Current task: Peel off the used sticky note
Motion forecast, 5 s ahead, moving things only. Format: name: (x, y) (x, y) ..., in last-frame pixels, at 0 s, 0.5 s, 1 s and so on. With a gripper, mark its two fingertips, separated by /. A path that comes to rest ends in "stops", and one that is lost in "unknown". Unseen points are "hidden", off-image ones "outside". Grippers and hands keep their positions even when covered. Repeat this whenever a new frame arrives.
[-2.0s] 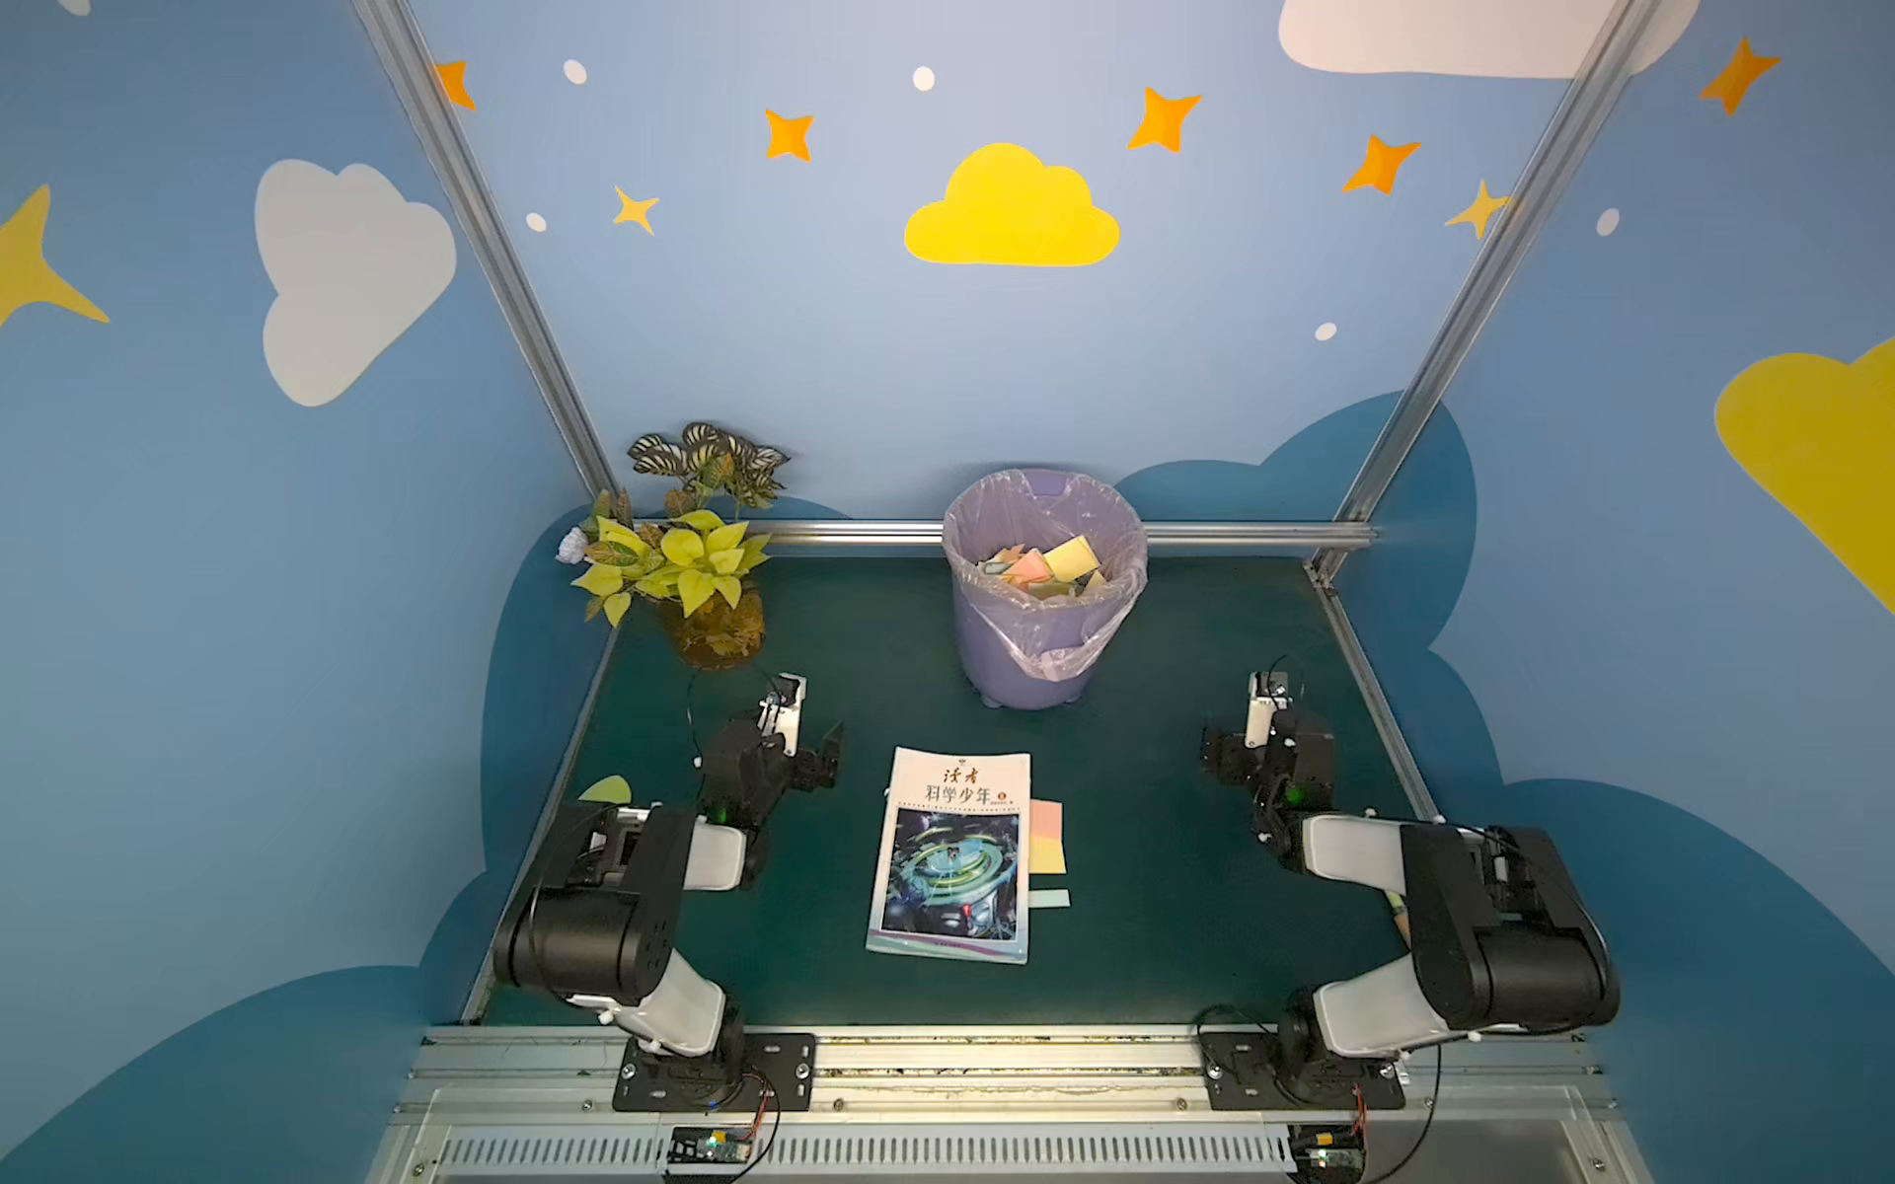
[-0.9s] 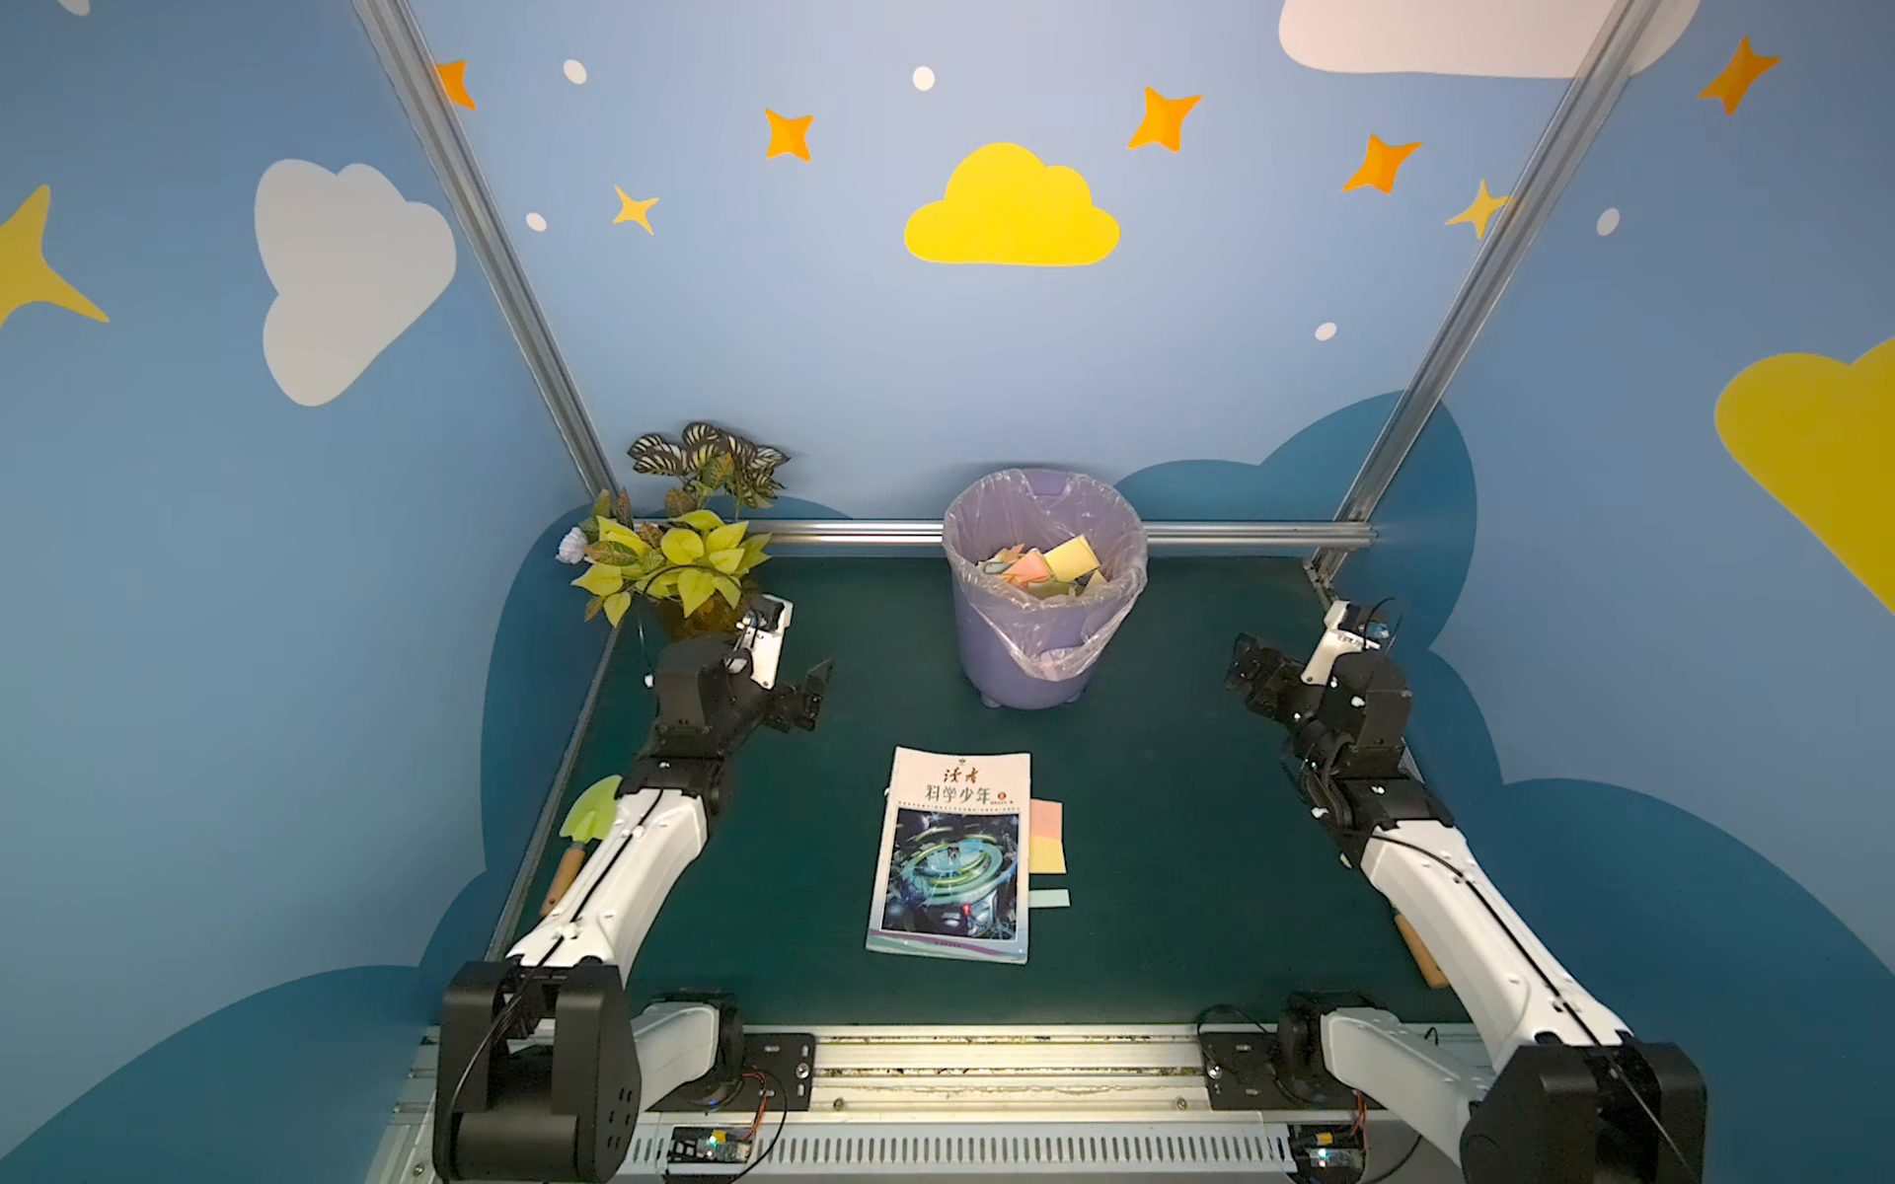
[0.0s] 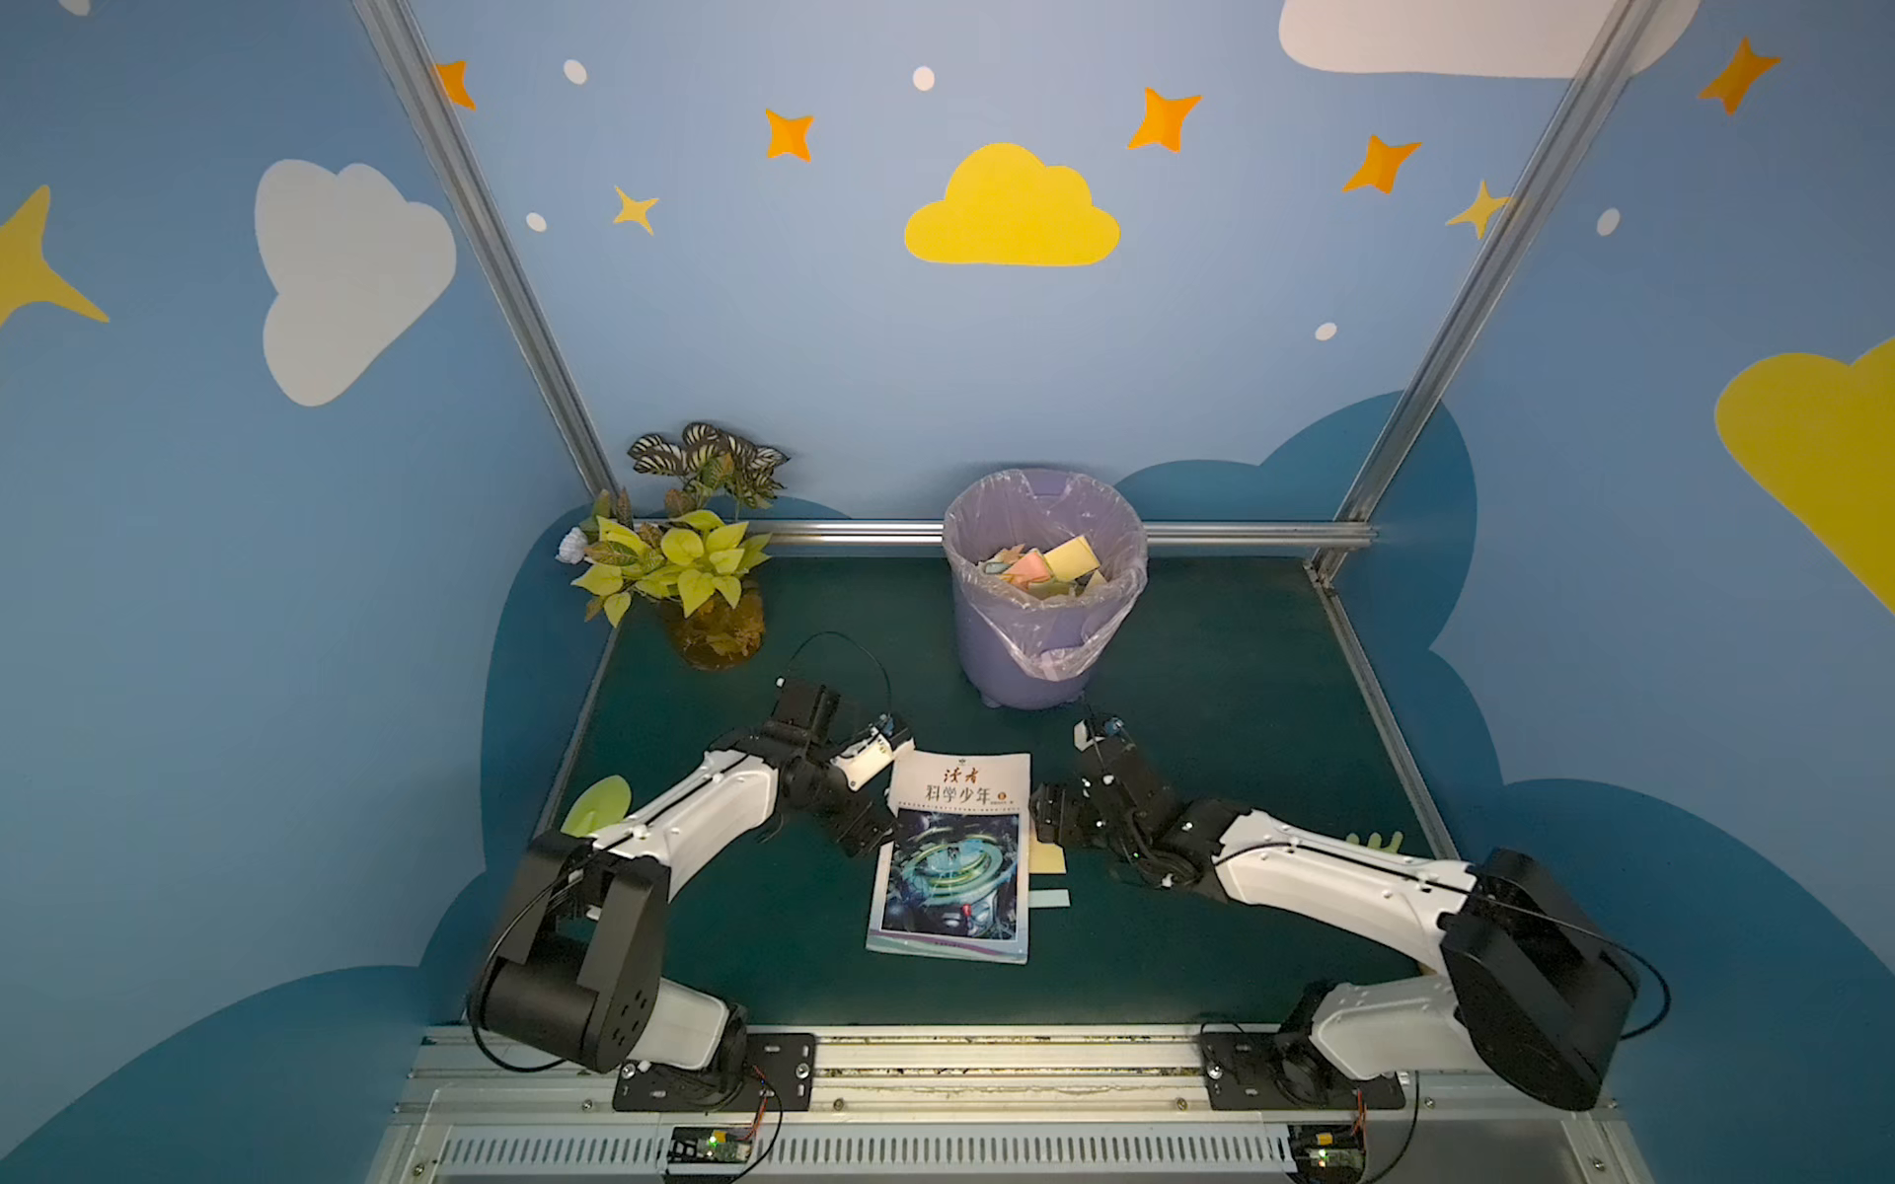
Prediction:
magazine: (953, 852) (953, 852) (953, 852) (953, 852) (951, 850) (947, 852) (890, 847) stops
robot's left gripper: (858, 783)/(897, 833) (861, 800)/(892, 848) (865, 799)/(893, 847) (866, 799)/(893, 847) (863, 797)/(890, 845) (796, 715)/(839, 753) (746, 706)/(793, 730) (760, 712)/(806, 736) (806, 762)/(844, 791) (797, 773)/(833, 800) (797, 771)/(831, 799)
robot's right gripper: (1034, 799)/(1084, 802) (997, 797)/(1037, 801) (984, 796)/(1020, 803) (985, 798)/(1019, 807) (953, 811)/(984, 814) (888, 798)/(922, 800) (768, 793)/(820, 791) (778, 793)/(826, 794) (955, 765)/(1004, 773) (1000, 786)/(1052, 798) (980, 794)/(1029, 806)

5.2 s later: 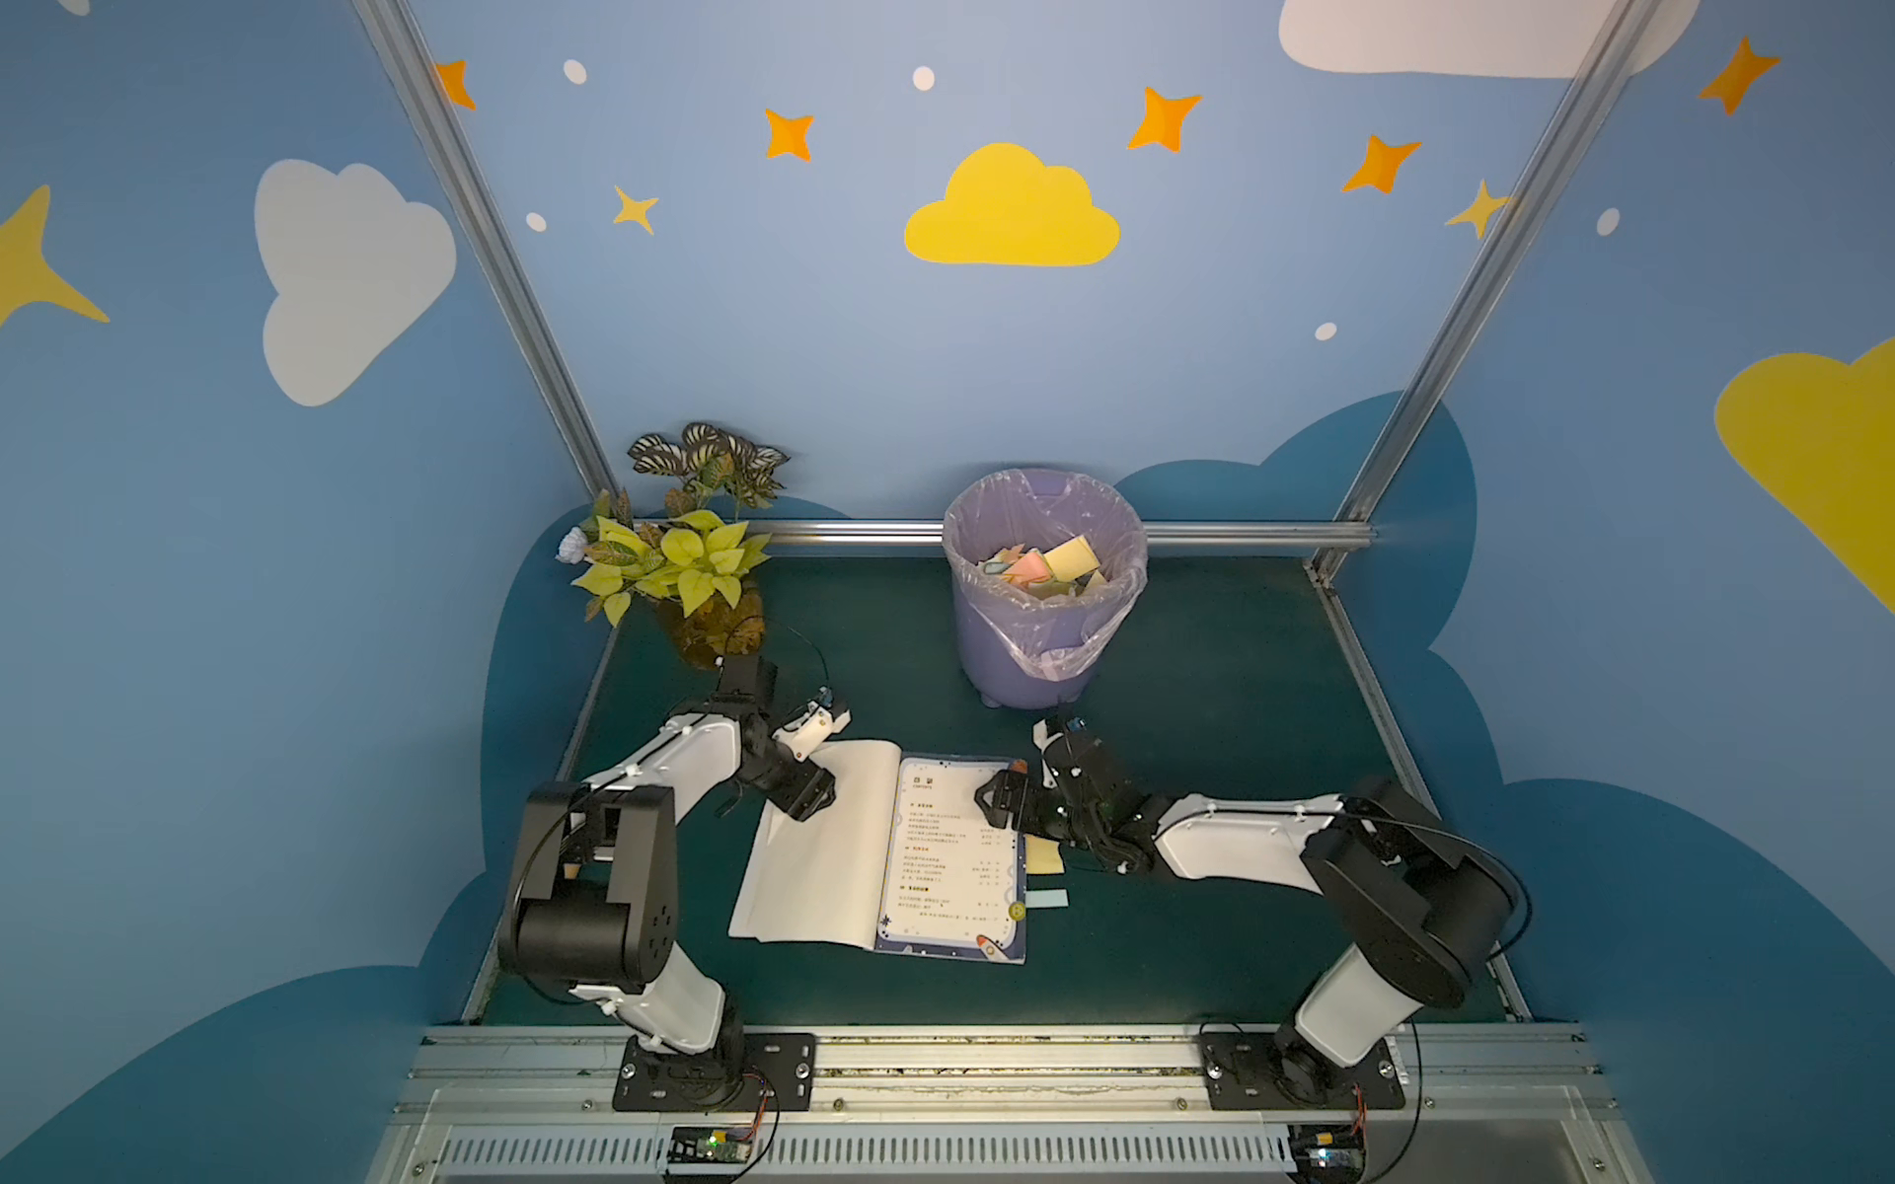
robot's left gripper: (797, 771)/(830, 799) (798, 773)/(831, 801) (796, 773)/(828, 801) (753, 734)/(790, 756) (757, 718)/(793, 742) (834, 748)/(864, 782) (941, 793)/(961, 829) (963, 785)/(977, 804) stops
robot's right gripper: (975, 796)/(1024, 807) (946, 802)/(997, 808) (906, 808)/(957, 808) (837, 800)/(886, 796) (776, 807)/(831, 802) (893, 806)/(952, 802) (1038, 784)/(1082, 795) (1019, 795)/(1045, 799) (1010, 792)/(1010, 792) (1008, 807)/(1008, 807) (1013, 827)/(1013, 827)

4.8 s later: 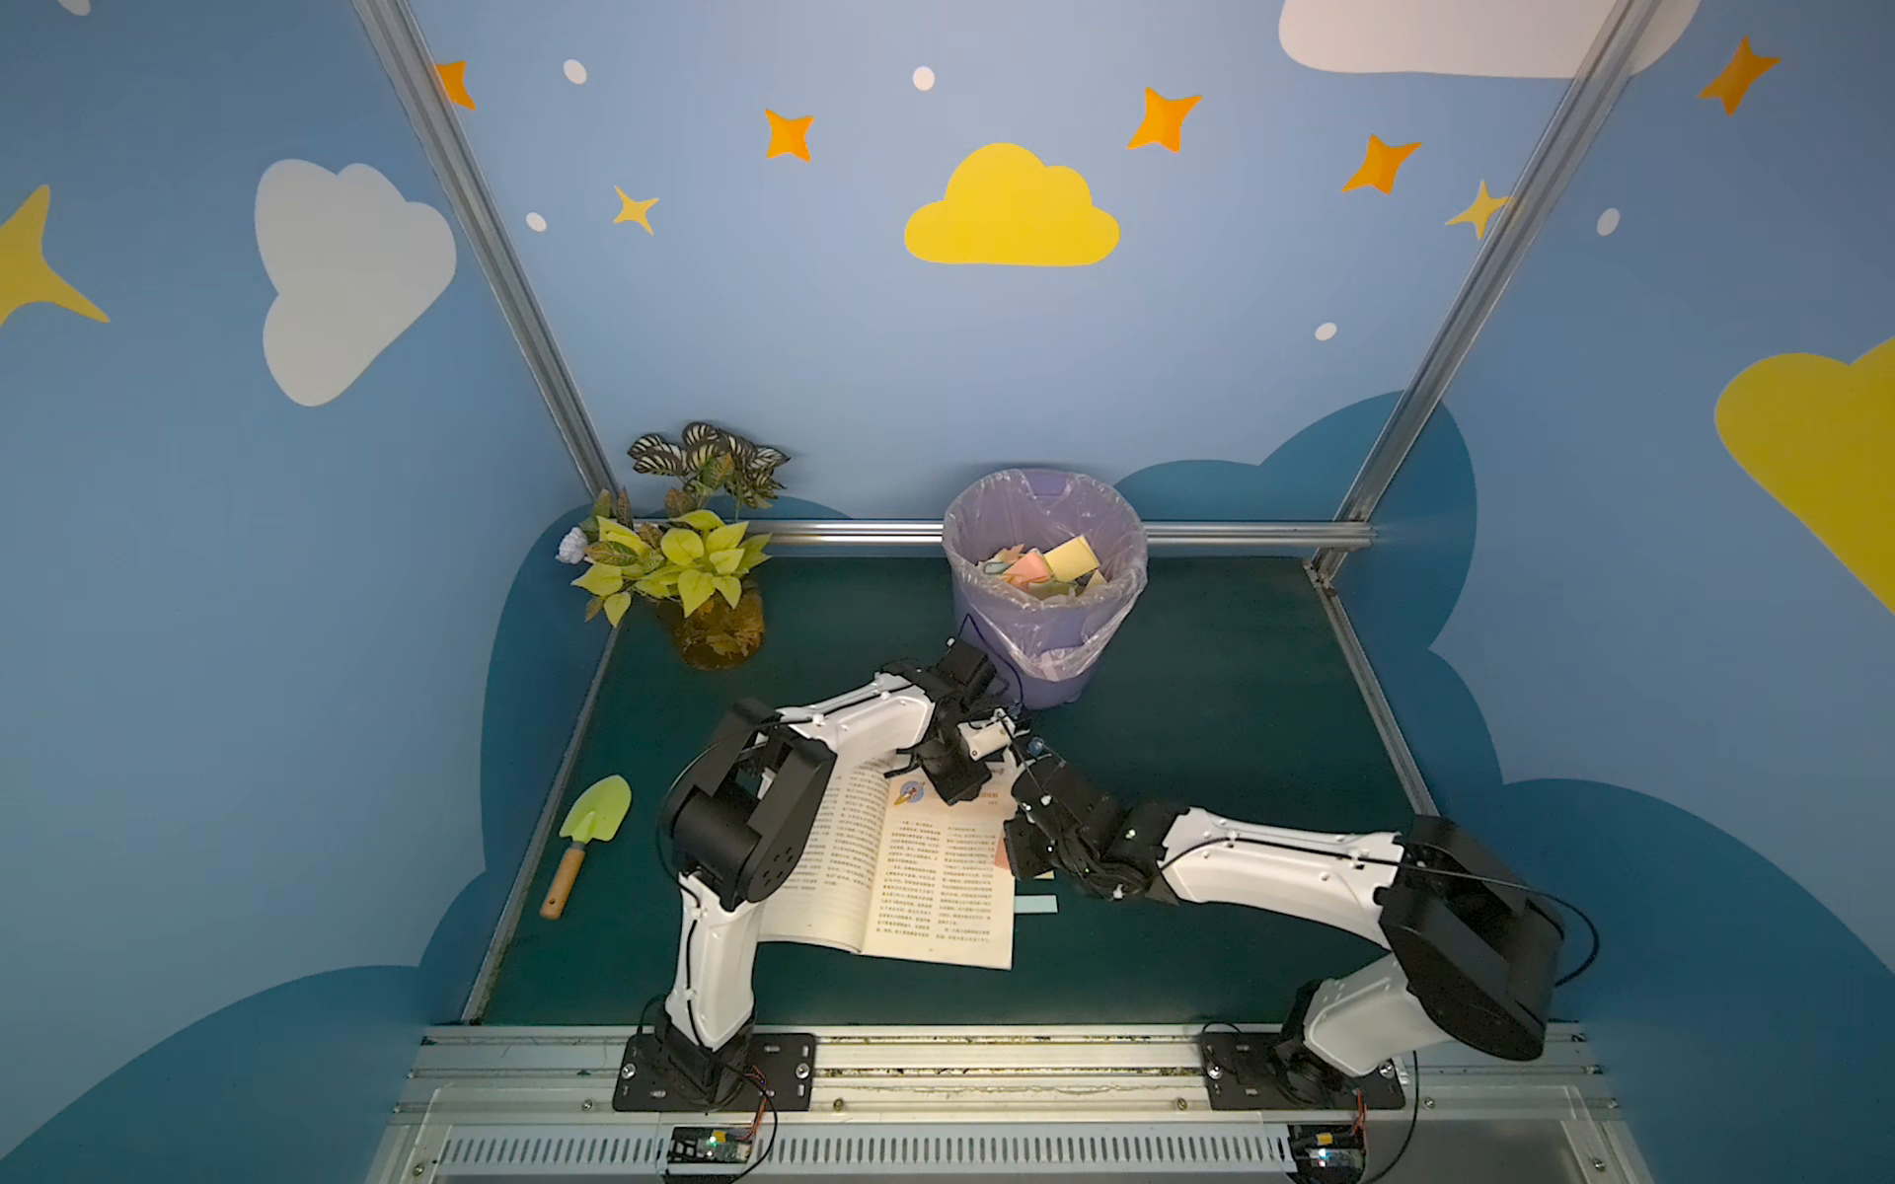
pink sticky note: (1007, 850) (1022, 832) (1107, 648) (1079, 541) (1057, 524) (1033, 571) stops
robot's left gripper: (962, 783)/(971, 796) (919, 797)/(930, 811) (877, 782)/(898, 803) (861, 775)/(897, 807) (861, 774)/(899, 812) (861, 772)/(899, 810) (838, 773)/(881, 816) (807, 786)/(845, 838) (799, 805)/(832, 854) stops
robot's right gripper: (1012, 827)/(1012, 827) (1031, 802)/(1031, 802) (1124, 624)/(1124, 624) (1101, 501)/(1101, 501) (1070, 499)/(1070, 499) (1023, 518)/(1089, 510) (1023, 609)/(1099, 589) (1033, 787)/(1095, 788) (985, 832)/(1036, 839) (965, 842)/(1014, 849) (949, 837)/(994, 847)

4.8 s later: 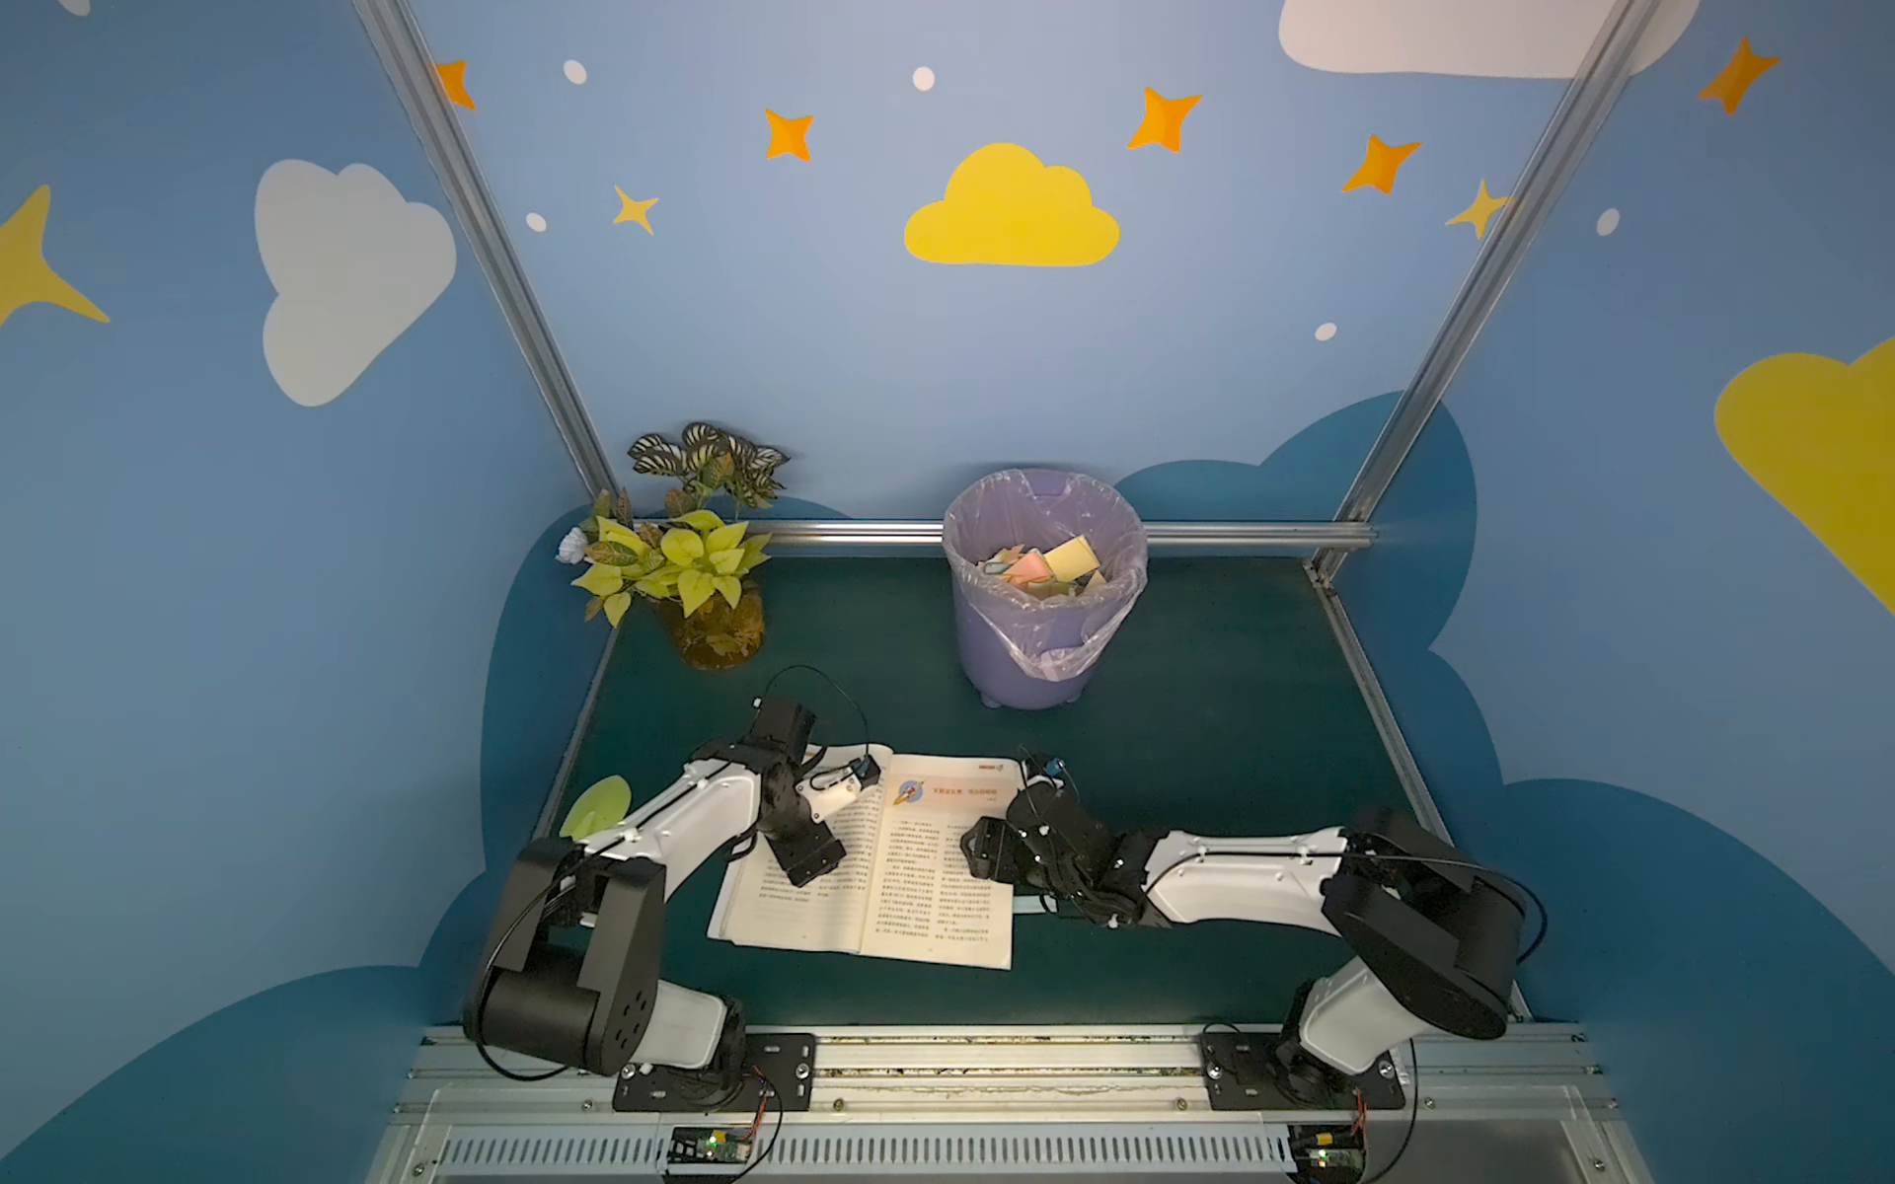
robot's left gripper: (804, 815)/(833, 867) (804, 818)/(832, 869) (811, 820)/(839, 872) (787, 759)/(826, 802) (741, 724)/(786, 751) (738, 718)/(786, 749) (833, 746)/(869, 792) (918, 793)/(941, 844) (945, 785)/(965, 828) stops
robot's right gripper: (961, 842)/(1008, 850) (932, 834)/(973, 845) (915, 838)/(953, 845) (859, 819)/(900, 820) (786, 834)/(838, 827) (754, 858)/(813, 842) (916, 839)/(980, 826) (1062, 828)/(1116, 837) (1035, 828)/(1059, 833) (1019, 820)/(1019, 820) (1010, 832)/(1010, 832)

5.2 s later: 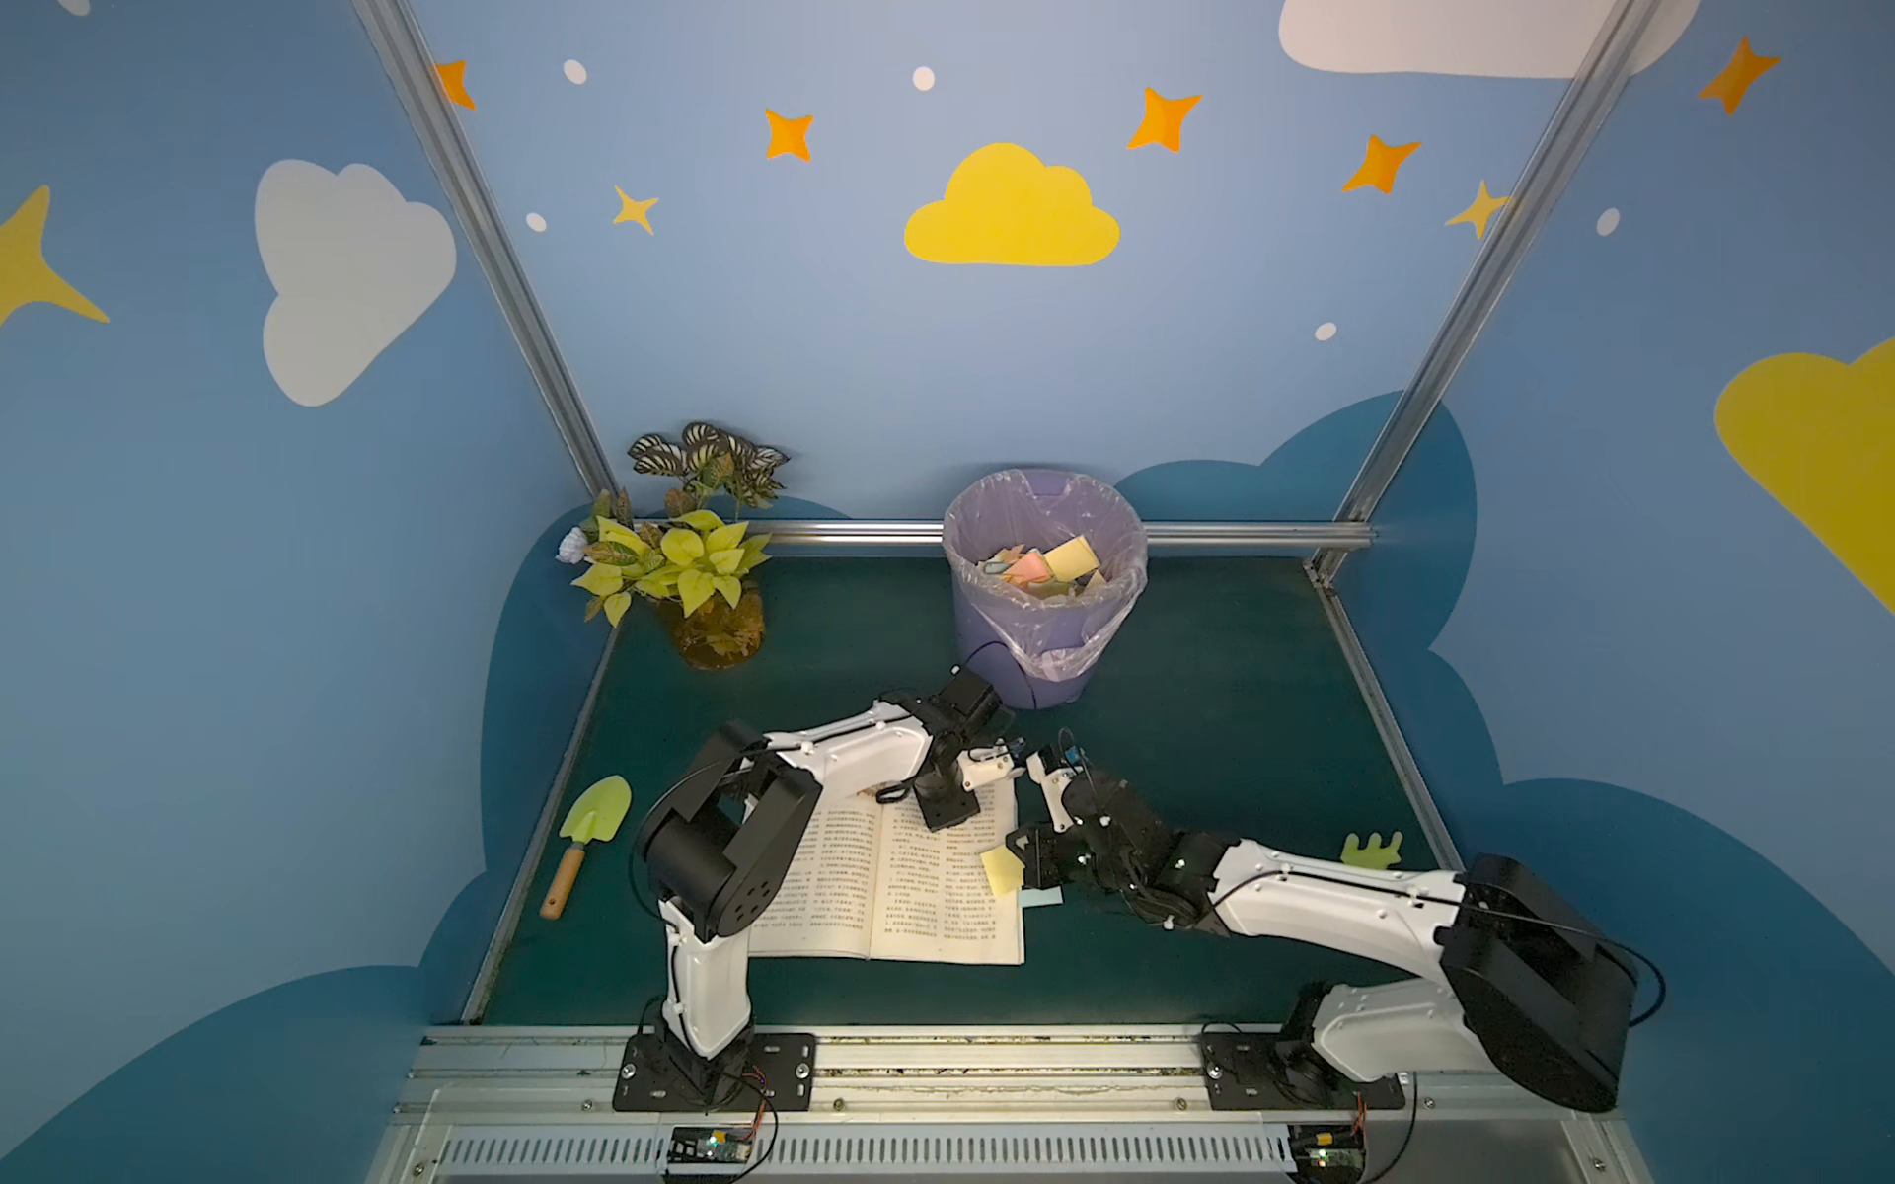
yellow sticky note: (1004, 870) (1048, 831) (1098, 698) (1099, 546) (1065, 553) (1060, 565) hidden hidden hidden hidden hidden
robot's left gripper: (946, 792)/(957, 820) (915, 776)/(931, 806) (863, 781)/(892, 810) (853, 767)/(896, 803) stops
robot's right gripper: (1010, 836)/(1010, 836) (1053, 820)/(1053, 820) (1127, 642)/(1127, 642) (1123, 496)/(1123, 496) (1054, 522)/(1054, 522) (1027, 523)/(1084, 521) (1015, 531)/(1092, 517) (1020, 529)/(1099, 512) (1028, 592)/(1102, 570) stops

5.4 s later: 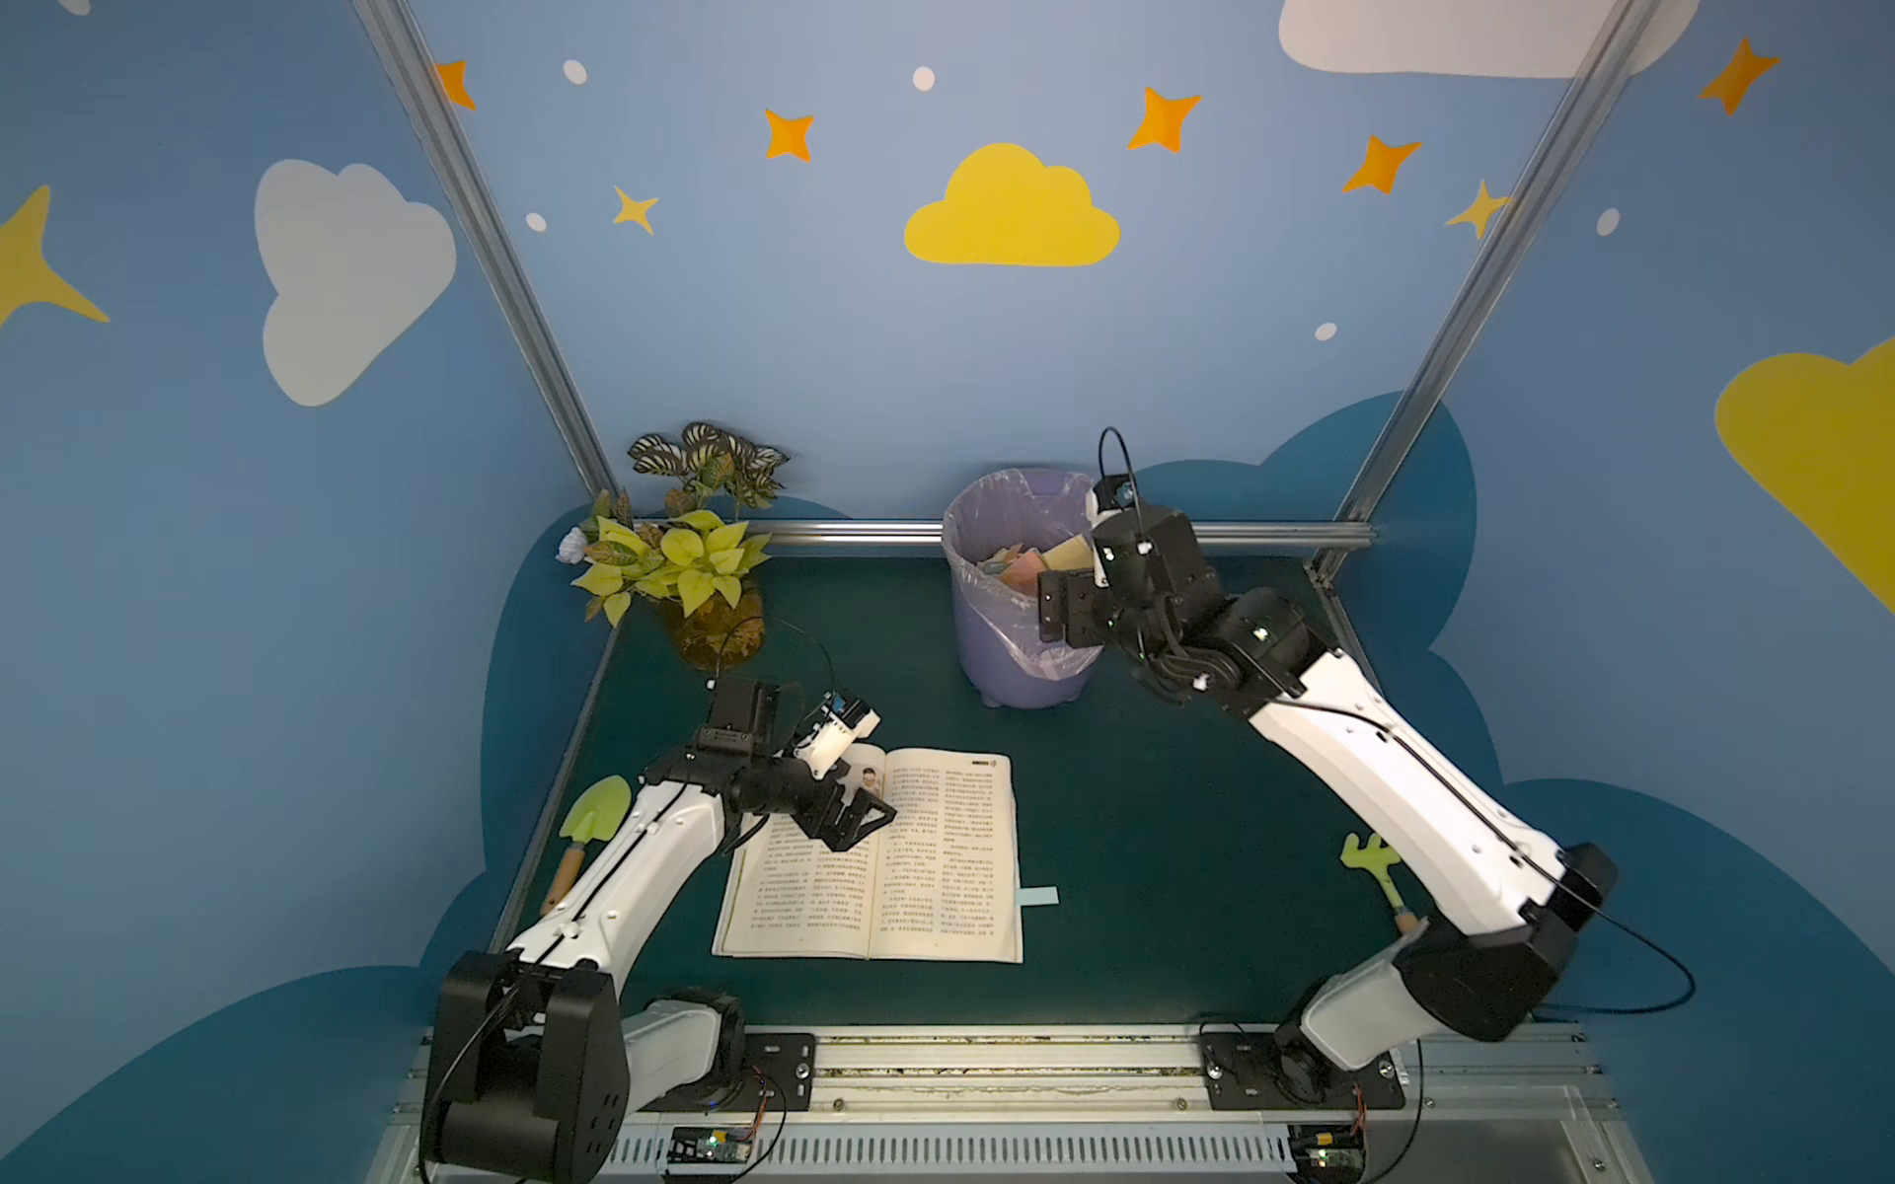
robot's left gripper: (850, 770)/(892, 813) (805, 795)/(847, 848) (800, 836)/(829, 878) (804, 850)/(823, 881) stops
robot's right gripper: (1041, 587)/(1124, 577) (1031, 812)/(1101, 806) (960, 878)/(1023, 877) (941, 890)/(1001, 891) (926, 892)/(985, 891) (912, 883)/(971, 881) (976, 886)/(1034, 895) (960, 887)/(1017, 893) (943, 883)/(996, 891) (917, 871)/(957, 882) (903, 875)/(938, 885)

